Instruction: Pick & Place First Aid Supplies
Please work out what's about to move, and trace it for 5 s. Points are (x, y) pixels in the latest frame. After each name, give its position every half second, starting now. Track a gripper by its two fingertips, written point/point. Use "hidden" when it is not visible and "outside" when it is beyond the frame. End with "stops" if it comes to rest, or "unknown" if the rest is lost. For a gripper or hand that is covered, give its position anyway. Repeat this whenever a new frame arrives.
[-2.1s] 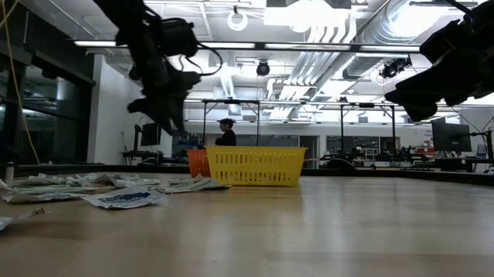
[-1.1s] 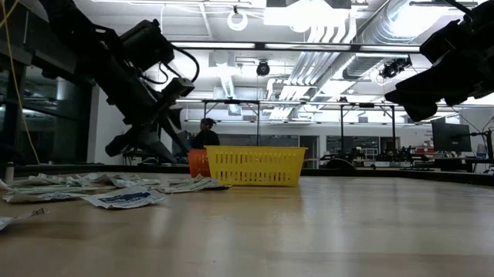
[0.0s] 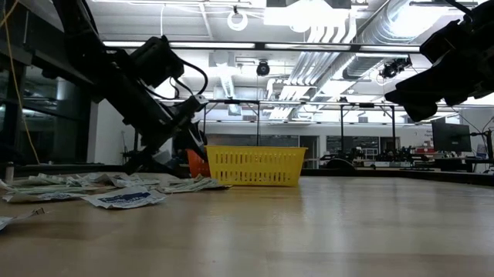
white first aid packet: (186, 182) (186, 182) (186, 182) (187, 181) (188, 181) (176, 171) (184, 132) (195, 125) (208, 138) hidden hidden
robot's left gripper: (191, 179)/(210, 163) (194, 180)/(213, 164) (196, 186)/(211, 173) (196, 186)/(200, 183) (199, 181)/(199, 181) (180, 161)/(180, 161) (185, 123)/(185, 122) (192, 118)/(192, 118) (212, 131)/(212, 131) (222, 147)/(222, 147) (214, 151)/(224, 145)

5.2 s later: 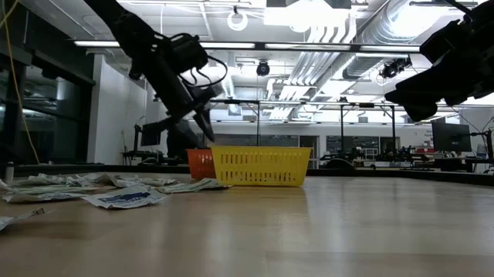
white first aid packet: (153, 182) (153, 182) (153, 182) (153, 182) (153, 182) (154, 182) (157, 180) (169, 164) (186, 159) (204, 155) (221, 150)
robot's left gripper: (202, 147)/(214, 141) (183, 137)/(186, 131) (162, 154)/(156, 152) (169, 172)/(163, 175) (171, 178)/(166, 180) (165, 192)/(162, 193) (163, 193)/(163, 194) (168, 154)/(168, 154) (208, 107)/(208, 107) (220, 124)/(220, 124) (218, 141)/(218, 141)

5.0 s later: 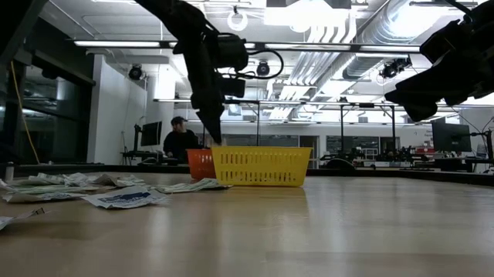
robot's left gripper: (218, 141)/(218, 141) (215, 140)/(215, 142) (207, 137)/(208, 139) (171, 139)/(175, 138) (124, 158)/(130, 154) (124, 167)/(132, 164) (126, 173)/(133, 171) (124, 181)/(132, 179) (124, 182)/(131, 179) (119, 182)/(126, 178) (121, 181)/(122, 180)

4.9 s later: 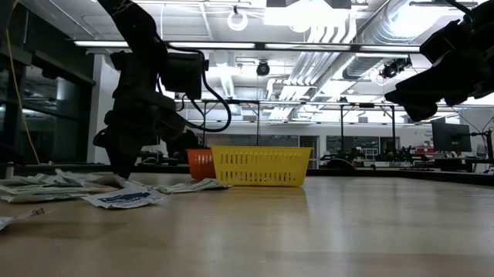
white and green packet: (94, 178) (117, 165) (139, 152) (162, 138) (204, 132) (222, 143) (227, 149) hidden hidden hidden hidden
robot's left gripper: (120, 181)/(122, 180) (124, 176)/(124, 176) (130, 153)/(130, 153) (175, 130)/(175, 130) (209, 120)/(209, 120) (223, 134)/(223, 134) (223, 144)/(228, 141) (196, 144)/(208, 139) (154, 140)/(168, 136) (122, 149)/(138, 147) (123, 173)/(138, 173)

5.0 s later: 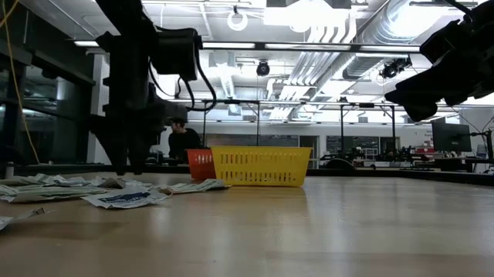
wrapped beige bandage: (114, 182) (113, 178) (120, 167) (164, 128) (223, 117) hidden hidden hidden hidden hidden hidden
robot's left gripper: (123, 173)/(138, 173) (112, 194)/(120, 196) (124, 182)/(124, 182) (172, 133)/(172, 133) (232, 113)/(232, 113) (261, 132)/(261, 132) (260, 138)/(261, 138) (258, 140)/(268, 131) (221, 122)/(234, 116) (180, 116)/(194, 113) (111, 134)/(130, 132)

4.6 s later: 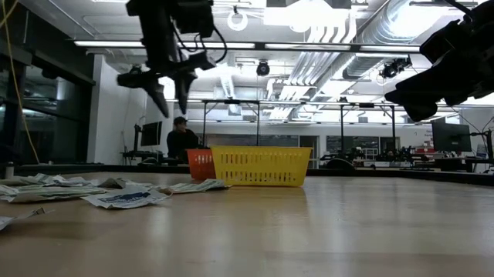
wrapped beige bandage: (72, 181) (72, 181) (72, 181) (72, 181) (72, 181) (68, 178) (87, 169) (132, 149) (193, 125) (248, 124) hidden
robot's left gripper: (169, 117)/(184, 114) (99, 139)/(119, 138) (64, 155)/(84, 156) (70, 166)/(88, 168) (73, 177)/(88, 179) (65, 187)/(77, 190) (73, 186)/(74, 186) (126, 161)/(126, 161) (196, 124)/(196, 124) (247, 126)/(247, 126) (266, 141)/(266, 141)

